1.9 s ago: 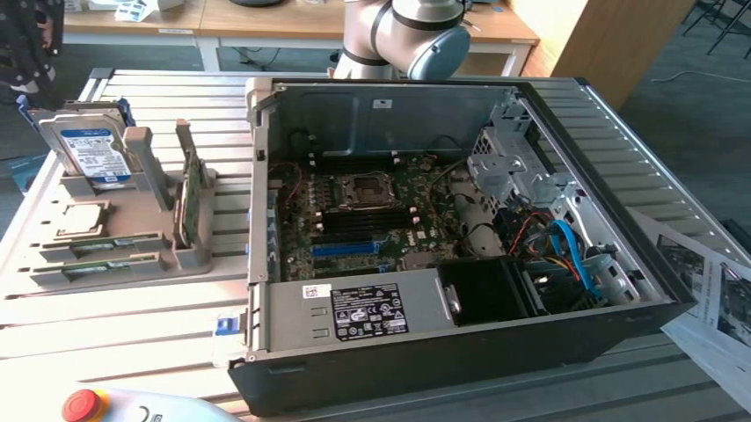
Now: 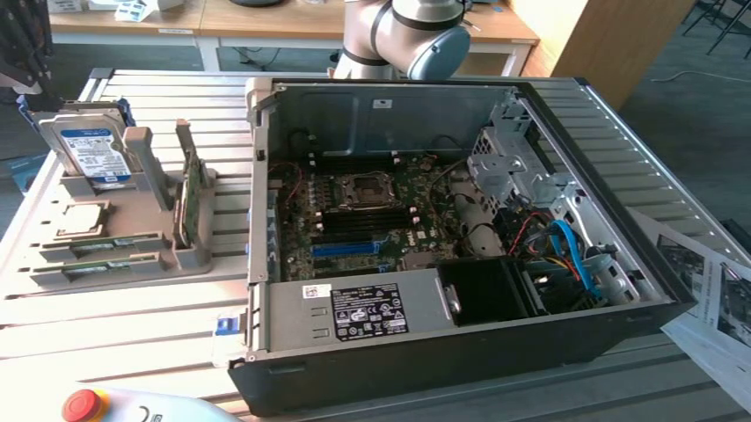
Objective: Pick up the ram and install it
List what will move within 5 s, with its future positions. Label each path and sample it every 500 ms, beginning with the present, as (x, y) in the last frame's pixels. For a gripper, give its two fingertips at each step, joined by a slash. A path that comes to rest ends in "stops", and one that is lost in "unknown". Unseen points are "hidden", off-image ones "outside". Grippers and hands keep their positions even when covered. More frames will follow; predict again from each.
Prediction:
gripper: (52, 112)/(52, 112) (53, 112)/(52, 112) (53, 112)/(52, 112) (52, 113)/(52, 113) (49, 117)/(49, 118) (47, 121)/(47, 122) (47, 122)/(47, 122) (47, 123)/(47, 123) (49, 126)/(49, 126) (52, 130)/(51, 131) (54, 135)/(54, 135)

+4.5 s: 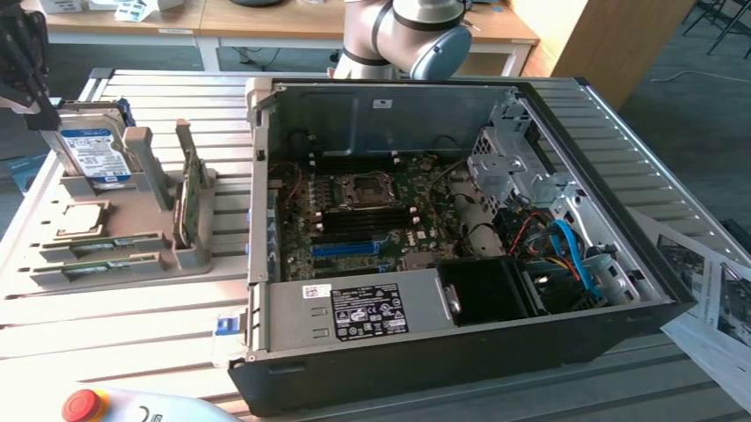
gripper: (52, 130)/(51, 131) (54, 135)/(54, 135) (56, 139)/(56, 140) (58, 143)/(58, 144) (60, 147)/(60, 147) (62, 151)/(62, 151) (64, 154)/(64, 155) (66, 158)/(66, 158) (68, 162)/(68, 162) (70, 165)/(70, 165) (72, 169)/(72, 169)

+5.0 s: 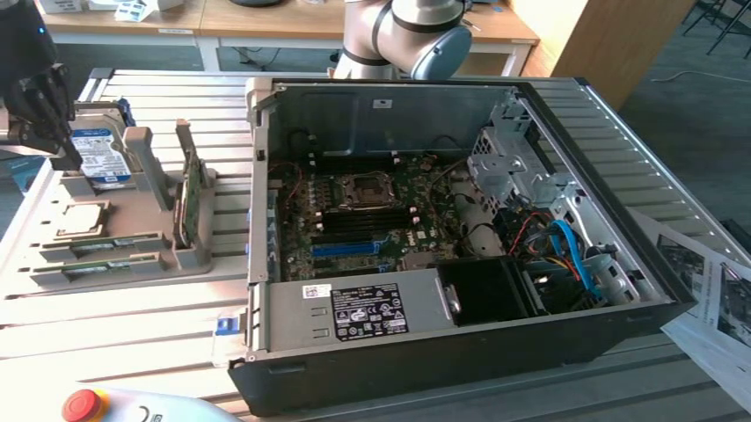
gripper: (72, 169)/(72, 169) (74, 172)/(74, 172) (76, 175)/(76, 176) (78, 178)/(78, 179) (79, 180)/(79, 180) (79, 180)/(79, 181) (77, 184)/(77, 184) (76, 188)/(75, 189) (74, 193)/(73, 193) (72, 197)/(72, 197) (71, 201)/(70, 201)

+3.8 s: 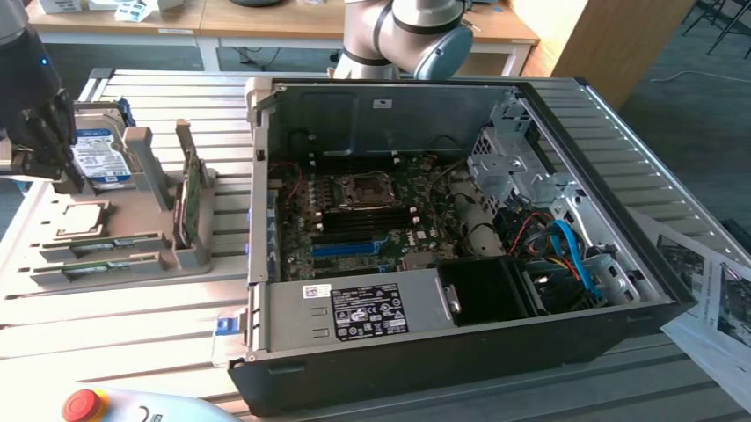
gripper: (74, 191)/(74, 192) (73, 196)/(72, 196) (71, 199)/(71, 200) (70, 201)/(70, 202) (70, 202)/(70, 202) (70, 203)/(69, 203) (70, 205)/(70, 205) (71, 207)/(71, 208) stops

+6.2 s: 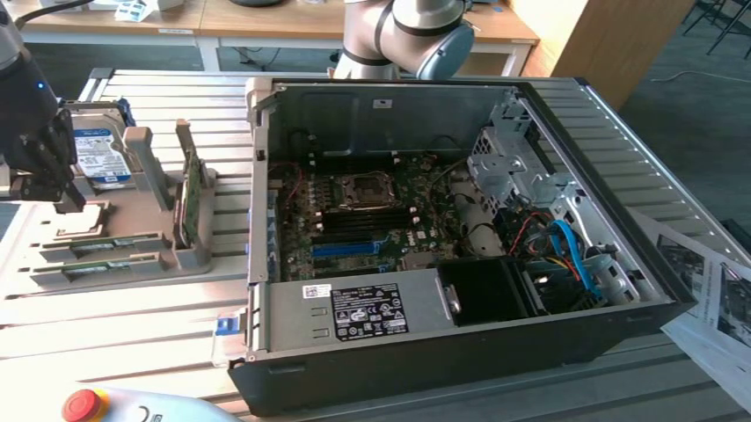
gripper: (76, 211)/(75, 211) (77, 212)/(77, 212) (79, 215)/(78, 215) (80, 217)/(80, 217) (82, 220)/(82, 220) (84, 222)/(84, 223) (86, 225)/(86, 226) (89, 229)/(89, 229) stops

